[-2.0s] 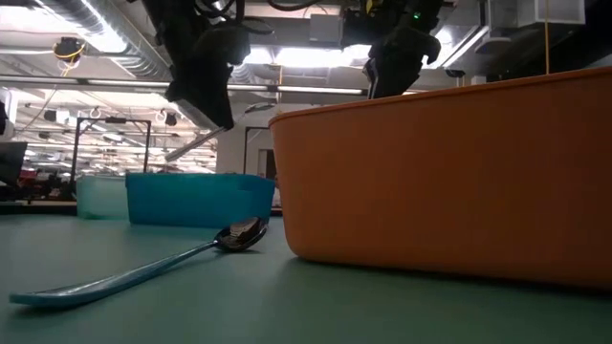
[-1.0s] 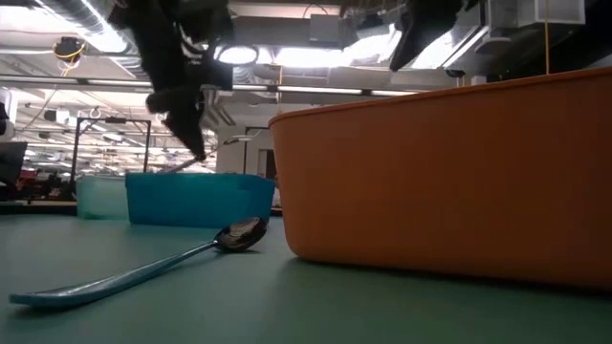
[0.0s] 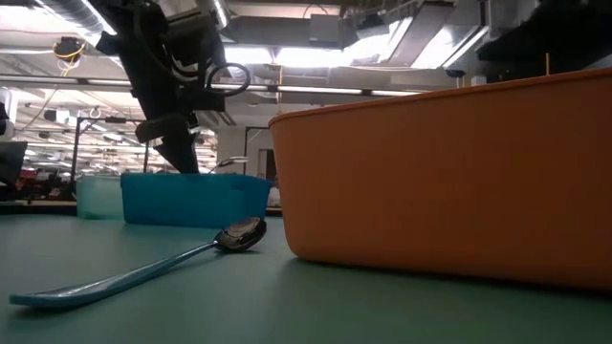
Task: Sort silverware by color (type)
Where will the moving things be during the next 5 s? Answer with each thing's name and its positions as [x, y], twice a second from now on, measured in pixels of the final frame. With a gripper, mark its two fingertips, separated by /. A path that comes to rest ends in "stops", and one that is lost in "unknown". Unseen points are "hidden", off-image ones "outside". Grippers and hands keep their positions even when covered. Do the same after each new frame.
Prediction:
robot's left gripper: [197, 180]/[197, 181] [202, 179]/[202, 179] [204, 178]/[204, 178] [204, 178]/[204, 179] [200, 192]/[200, 193] [204, 204]/[203, 205] [204, 202]/[203, 205] [231, 178]/[231, 180] [271, 131]/[273, 130] [285, 108]/[292, 100] [292, 78]/[300, 66]
robot's right gripper: [481, 47]/[477, 53] [510, 15]/[504, 22] [484, 48]/[480, 54] [476, 77]/[472, 82] [476, 77]/[472, 83] [476, 78]/[472, 83] [476, 87]/[472, 92] stops

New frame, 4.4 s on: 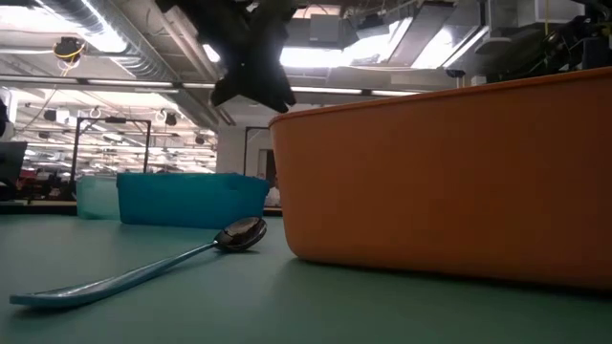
blue-handled spoon: [153, 268] [153, 268] [153, 268] [153, 268] [153, 268] [153, 268] [153, 268] [161, 269] [166, 270] stops
robot's left gripper: [285, 110]/[291, 104] [288, 86]/[296, 76] [291, 70]/[299, 57] [272, 99]/[283, 85] [223, 111]/[237, 94] [170, 204]/[188, 191] [204, 226]/[222, 214] [204, 262]/[223, 252] stops

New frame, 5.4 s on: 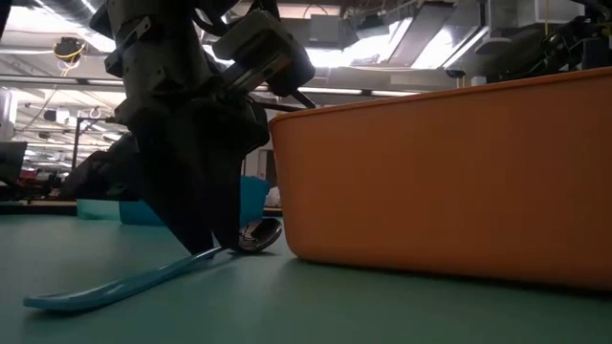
blue-handled spoon: [166, 270] [165, 270] [163, 270] [162, 270] [141, 263] [126, 240] [134, 198] [166, 164] [199, 131] [210, 115] [189, 125]
robot's left gripper: [204, 265]/[222, 256] [215, 260]/[228, 253] [217, 259]/[220, 257] [217, 258]/[218, 258] [208, 262]/[209, 261] [184, 233]/[184, 233] [178, 182]/[178, 182] [213, 128]/[213, 128] [229, 102]/[229, 102] [223, 110]/[223, 110] [211, 119]/[211, 119]

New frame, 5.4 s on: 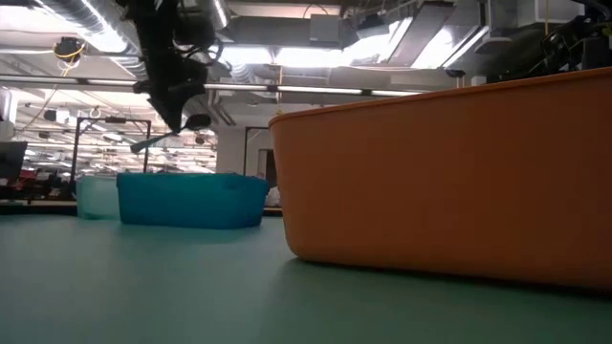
blue-handled spoon: [171, 134] [148, 164] hidden hidden hidden hidden hidden hidden hidden hidden hidden
robot's left gripper: [178, 130]/[178, 130] [145, 165]/[145, 165] [140, 185]/[140, 185] [141, 199]/[141, 199] [139, 203]/[139, 203] [143, 200]/[145, 202] [163, 185]/[166, 186] [223, 142]/[223, 142] [270, 96]/[270, 96] [240, 23]/[240, 23] [201, 16]/[201, 16]

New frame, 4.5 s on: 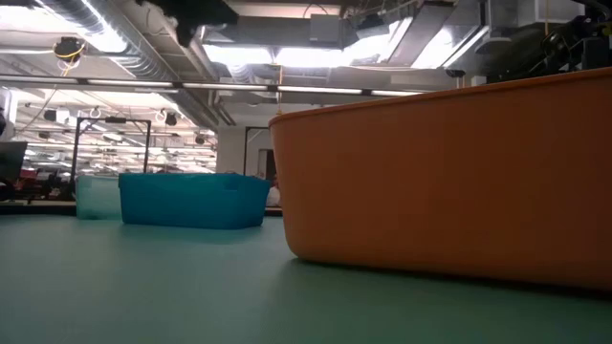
robot's left gripper: [240, 23]/[240, 23] [201, 16]/[201, 16] [181, 44]/[181, 44] [177, 69]/[177, 69] [176, 73]/[176, 73] [171, 71]/[171, 71] [157, 70]/[157, 70] [158, 85]/[158, 85] stops

